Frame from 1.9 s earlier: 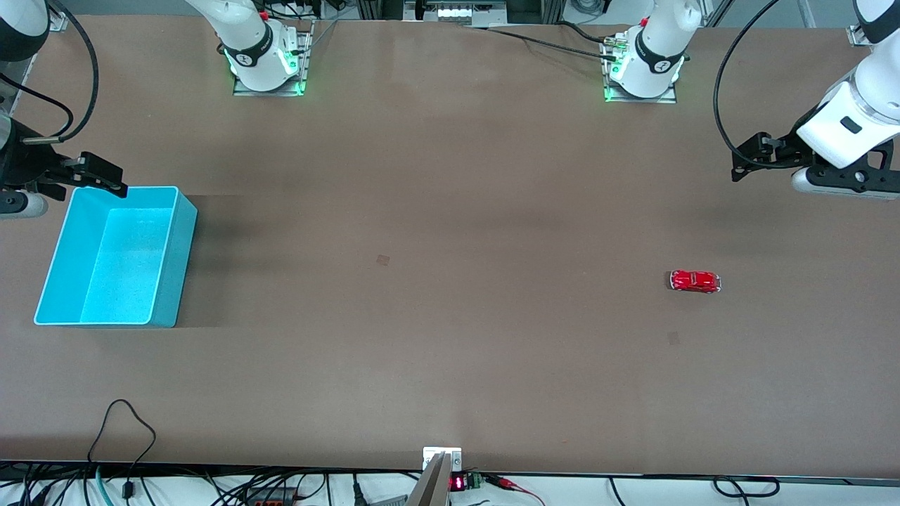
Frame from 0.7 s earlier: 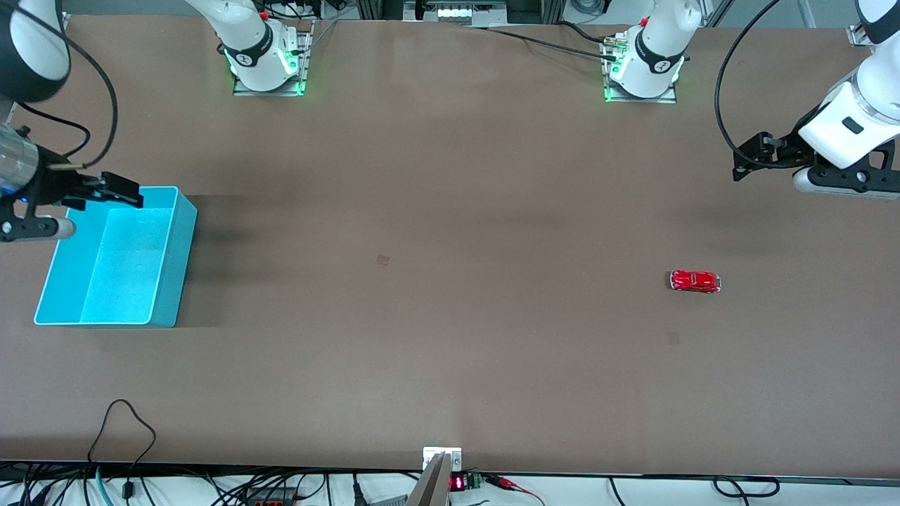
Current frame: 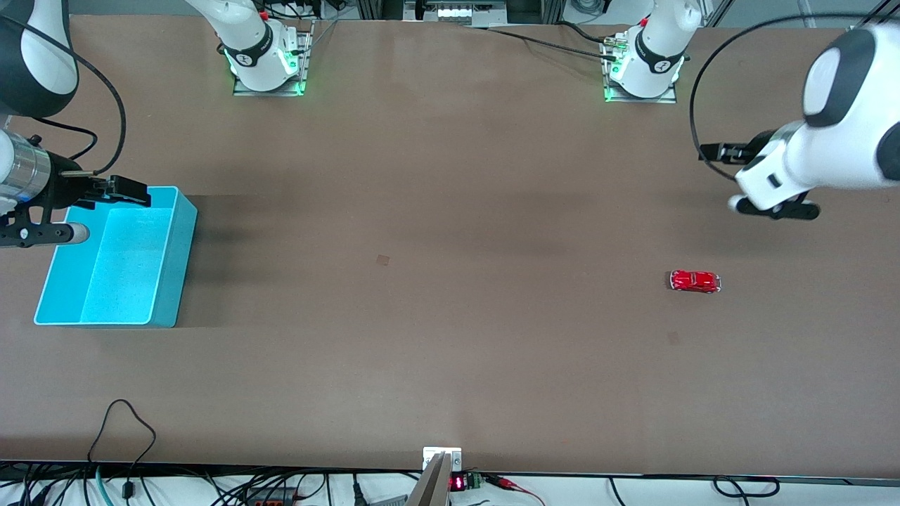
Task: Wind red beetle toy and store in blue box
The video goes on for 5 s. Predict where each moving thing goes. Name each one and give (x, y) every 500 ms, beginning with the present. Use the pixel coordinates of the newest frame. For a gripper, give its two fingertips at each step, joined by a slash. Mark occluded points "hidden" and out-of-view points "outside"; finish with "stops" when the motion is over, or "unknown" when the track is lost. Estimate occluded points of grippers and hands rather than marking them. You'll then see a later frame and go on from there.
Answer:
red beetle toy car: (695, 281) (695, 281) (695, 281) (695, 281) (695, 281) (694, 281) (697, 281) (719, 280) (740, 280) (755, 280) (745, 280)
robot's left gripper: (705, 155)/(752, 159) (707, 201)/(741, 230) (714, 248)/(724, 287) (710, 261)/(713, 299) (707, 264)/(709, 295) (703, 272)/(704, 289) (703, 272)/(704, 289) (735, 270)/(737, 286) (754, 269)/(755, 286) (765, 270)/(766, 286) (768, 260)/(771, 292)

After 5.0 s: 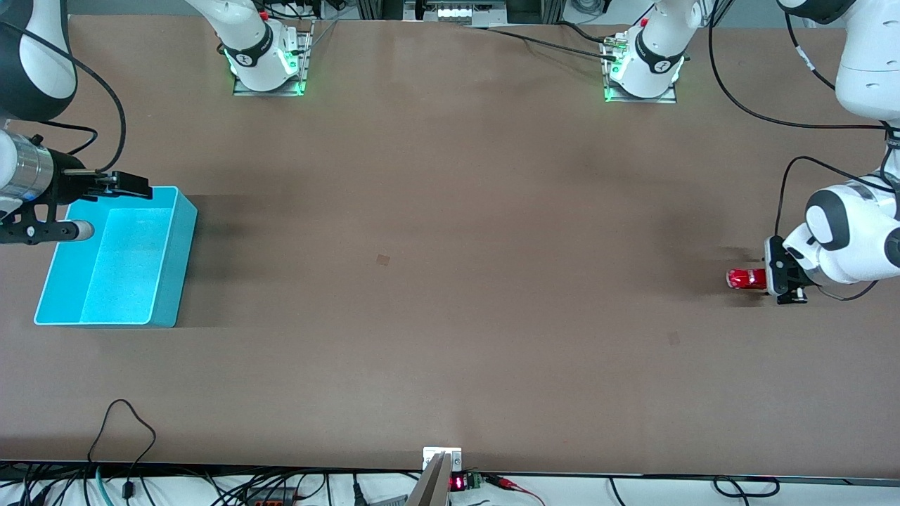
red beetle toy car: (751, 280) (663, 278) (480, 271) (302, 264) (217, 260) stops
robot's left gripper: (767, 261)/(770, 291) (781, 255)/(786, 292) (790, 237)/(802, 275) (791, 222)/(812, 260) (789, 214)/(814, 249) (769, 190)/(804, 218) (715, 157)/(765, 171) (740, 196)/(796, 198) (730, 173)/(786, 176) (734, 173)/(790, 175) (738, 174)/(794, 176)
robot's right gripper: (98, 196)/(148, 193) (98, 196)/(148, 193) (98, 196)/(148, 193) (98, 195)/(148, 193) (98, 195)/(147, 193) (100, 196)/(149, 193) (120, 198)/(170, 192) (150, 217)/(194, 199) (159, 219)/(200, 197) (183, 229)/(214, 198) (193, 254)/(209, 217)

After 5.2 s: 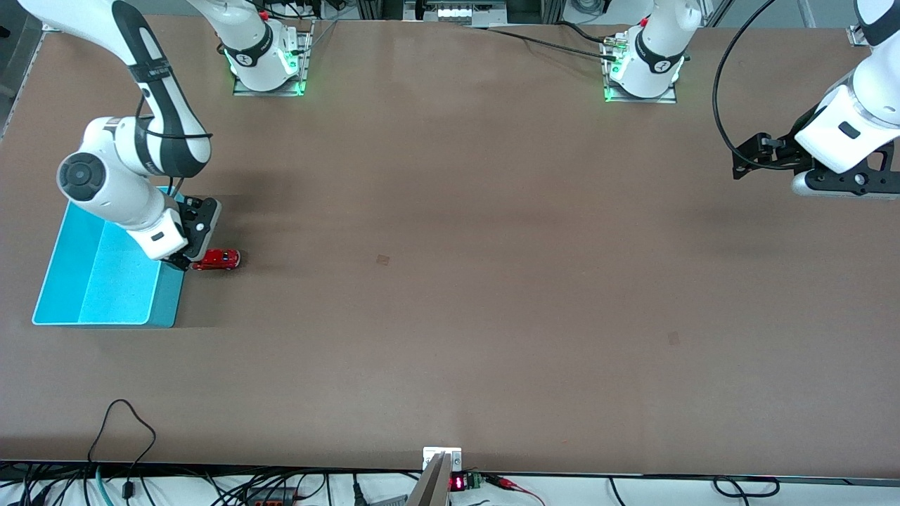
red beetle toy car: (215, 260) (215, 260) (215, 260) (216, 259) (217, 259) (220, 261) (223, 263) (188, 259) (127, 246) (107, 233) (135, 229)
robot's right gripper: (198, 261)/(211, 225) (199, 267)/(209, 232) (212, 272)/(217, 238) (212, 272)/(218, 239) (217, 267)/(220, 247) (217, 265)/(220, 249) (222, 270)/(229, 254) (186, 268)/(202, 254) (106, 246)/(127, 241) (102, 237)/(122, 235) (129, 231)/(147, 231)

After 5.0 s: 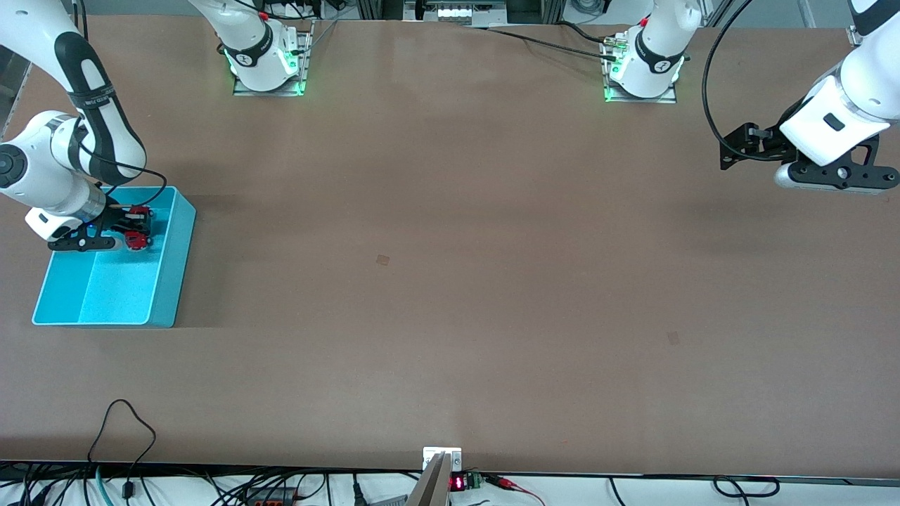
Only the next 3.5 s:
robot's right gripper: (129, 231)/(147, 231) (135, 229)/(152, 229) (132, 229)/(155, 228) (107, 233)/(147, 230) (53, 226)/(104, 220) (49, 205)/(106, 202) (73, 180)/(129, 181) (51, 176)/(107, 180)

